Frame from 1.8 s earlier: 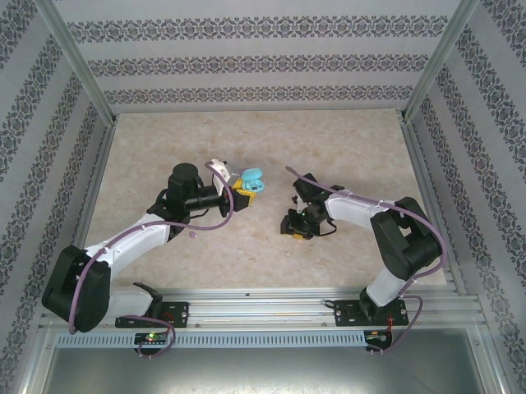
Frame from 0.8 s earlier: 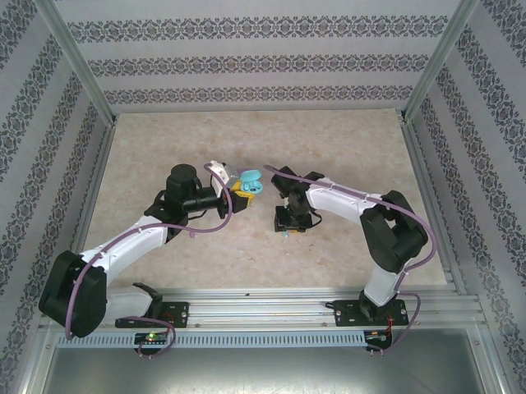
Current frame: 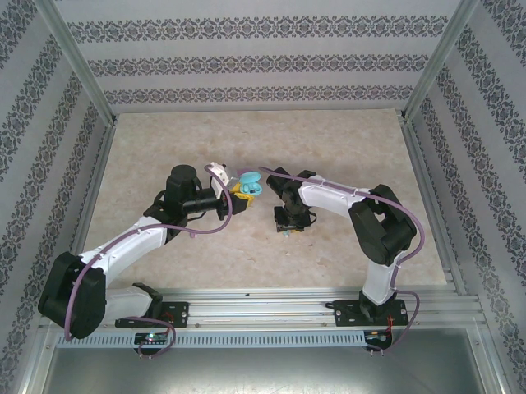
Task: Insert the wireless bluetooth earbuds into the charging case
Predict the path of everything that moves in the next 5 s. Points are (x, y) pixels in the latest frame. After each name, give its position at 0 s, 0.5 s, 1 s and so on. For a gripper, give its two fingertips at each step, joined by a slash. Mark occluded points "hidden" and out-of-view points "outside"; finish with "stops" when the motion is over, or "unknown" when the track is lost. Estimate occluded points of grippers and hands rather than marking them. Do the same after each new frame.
light blue earbud: (287, 234) (288, 234) hidden hidden hidden (259, 193) stops
robot's right gripper: (284, 231)/(292, 231) (284, 232)/(292, 232) (285, 232)/(289, 232) (282, 200)/(285, 201) (270, 189)/(271, 189) (263, 188)/(264, 187) stops

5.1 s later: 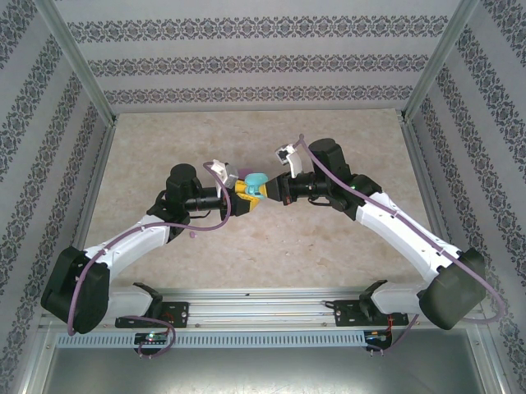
light blue charging case: (256, 185) (256, 185) (257, 185) (257, 184) (258, 182) (260, 179) (262, 175) (260, 169) (260, 168) (278, 177) (295, 185)
robot's left gripper: (256, 190)/(258, 199) (256, 191)/(258, 199) (256, 191)/(258, 199) (256, 191)/(259, 199) (258, 189)/(260, 197) (260, 183)/(263, 191) (262, 175)/(265, 182) (260, 169)/(264, 176) (257, 167)/(264, 181) (240, 168)/(254, 185) (229, 174)/(243, 185)
robot's right gripper: (262, 188)/(263, 188) (260, 189)/(264, 187) (259, 190)/(264, 187) (260, 189)/(267, 186) (272, 173)/(282, 171) (266, 162)/(275, 167) (260, 165)/(268, 172) (257, 163)/(261, 169) (258, 160)/(261, 165) (285, 161)/(288, 167) (295, 179)/(299, 184)

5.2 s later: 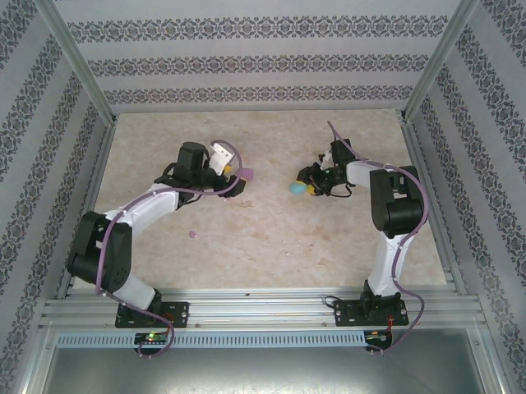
pink charging case: (244, 174) (244, 174) (244, 174) (245, 174) (244, 183) (246, 187) (252, 185) (258, 182) (268, 178) (267, 169) (268, 167)
robot's left gripper: (230, 169)/(244, 181) (240, 166)/(249, 183) (244, 169)/(251, 183) (243, 173)/(249, 184) (241, 183)/(244, 189) (248, 180)/(251, 188) (261, 179)/(264, 187) (265, 181)/(268, 189) (248, 172)/(256, 189) (258, 168)/(262, 183) (265, 165)/(269, 181)
robot's right gripper: (297, 181)/(303, 188) (306, 181)/(316, 187) (311, 177)/(322, 184) (307, 178)/(318, 184) (301, 174)/(312, 181) (274, 176)/(283, 185) (267, 177)/(276, 186) (265, 183)/(268, 186) (272, 176)/(274, 180) (270, 166)/(271, 170) (271, 165)/(271, 169)

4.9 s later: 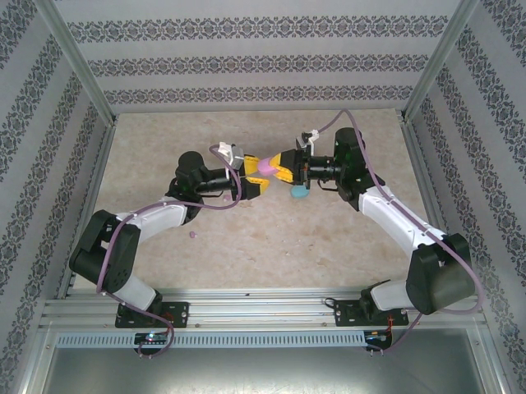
pink charging case: (268, 167) (267, 167) (267, 166) (267, 166) (267, 166) (268, 166) (268, 167) (267, 175) stops
robot's left gripper: (265, 166)/(269, 181) (267, 161)/(270, 177) (268, 161)/(271, 176) (269, 164)/(271, 176) (269, 165)/(271, 176) (269, 166)/(271, 174) (268, 168)/(270, 176) (268, 176)/(268, 184) stops
robot's right gripper: (271, 165)/(272, 169) (270, 165)/(271, 169) (270, 166)/(271, 170) (270, 166)/(271, 170) (270, 166)/(271, 170) (270, 166)/(271, 170) (285, 160)/(289, 169) (278, 177)/(286, 170) (268, 189)/(274, 178) (268, 188)/(272, 180) (268, 179)/(271, 174)

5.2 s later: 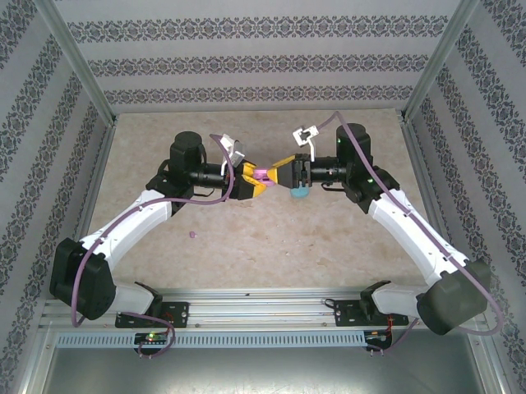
robot's right gripper: (269, 173)/(273, 169) (269, 165)/(275, 162) (267, 164)/(274, 162) (266, 159)/(274, 157) (270, 161)/(279, 159) (271, 167)/(280, 163) (267, 176)/(277, 166) (265, 163)/(268, 160) (263, 165)/(264, 164) stops

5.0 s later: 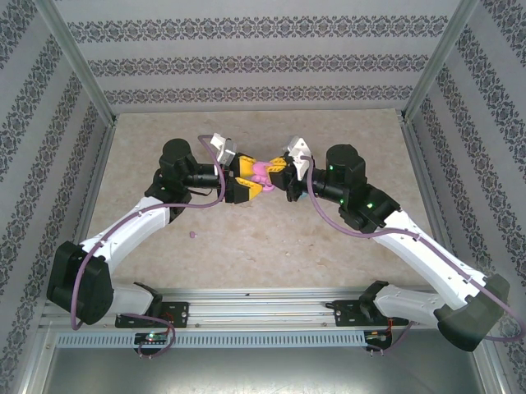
pink charging case: (263, 176) (263, 177) (262, 177) (261, 178) (261, 177) (257, 169) (236, 164) (210, 162) (195, 155) (193, 140) (192, 142)
robot's left gripper: (262, 170)/(261, 187) (262, 170)/(261, 188) (263, 172)/(262, 191) (263, 177)/(263, 193) (263, 183)/(262, 191) (259, 175)/(259, 182) (236, 171)/(239, 177) (204, 172)/(211, 176) (195, 163)/(201, 164) (192, 151)/(198, 151) (191, 153)/(198, 153)
robot's right gripper: (266, 168)/(267, 167) (265, 169)/(266, 168) (265, 170)/(266, 169) (264, 170)/(265, 169) (265, 169)/(266, 168) (260, 177)/(272, 163) (277, 165)/(291, 162) (247, 207)/(257, 207) (204, 236)/(213, 232) (183, 240)/(191, 235) (186, 238)/(193, 233)

